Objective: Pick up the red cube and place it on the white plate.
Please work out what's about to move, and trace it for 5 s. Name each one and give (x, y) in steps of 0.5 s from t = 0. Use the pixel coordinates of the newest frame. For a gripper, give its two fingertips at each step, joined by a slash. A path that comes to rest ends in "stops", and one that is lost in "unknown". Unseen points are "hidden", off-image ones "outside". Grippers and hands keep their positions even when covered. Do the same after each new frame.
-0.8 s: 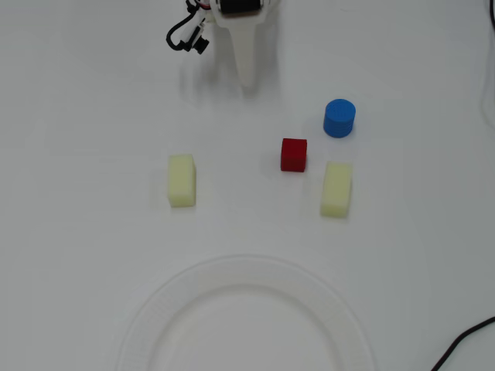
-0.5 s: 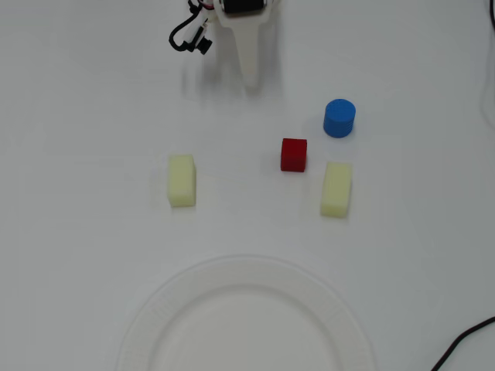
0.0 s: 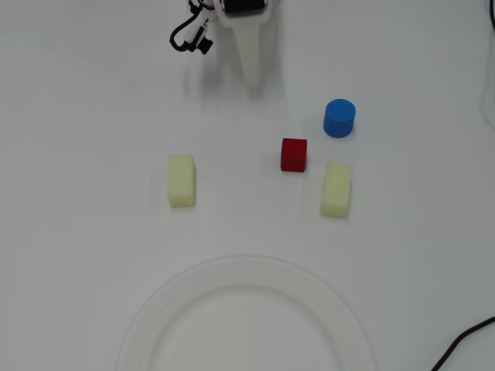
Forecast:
red cube: (294, 155) (294, 155) (294, 155) (294, 155) (294, 155) (282, 136) (267, 134) (254, 177) (245, 239) (235, 305) (228, 369)
gripper: (252, 68)/(252, 68) (302, 56)/(302, 57) (308, 95)/(313, 149) (297, 120)/(294, 184) (298, 143)/(298, 176) (295, 138)/(295, 140) (274, 125)/(275, 124) (269, 210)/(269, 209) (243, 279)/(243, 279) (242, 279)/(241, 296) (235, 196)/(218, 245)

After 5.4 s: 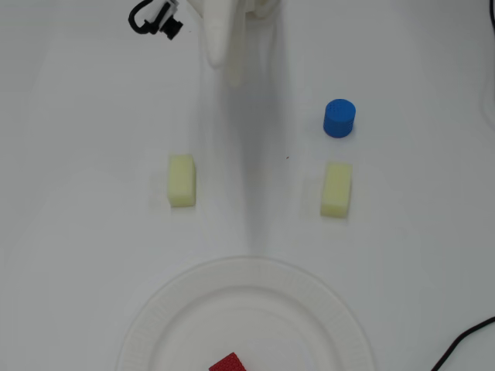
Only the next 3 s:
gripper: (233, 66)/(220, 95) (221, 40)/(208, 52) (230, 68)/(222, 93) (232, 79)/(232, 79) stops

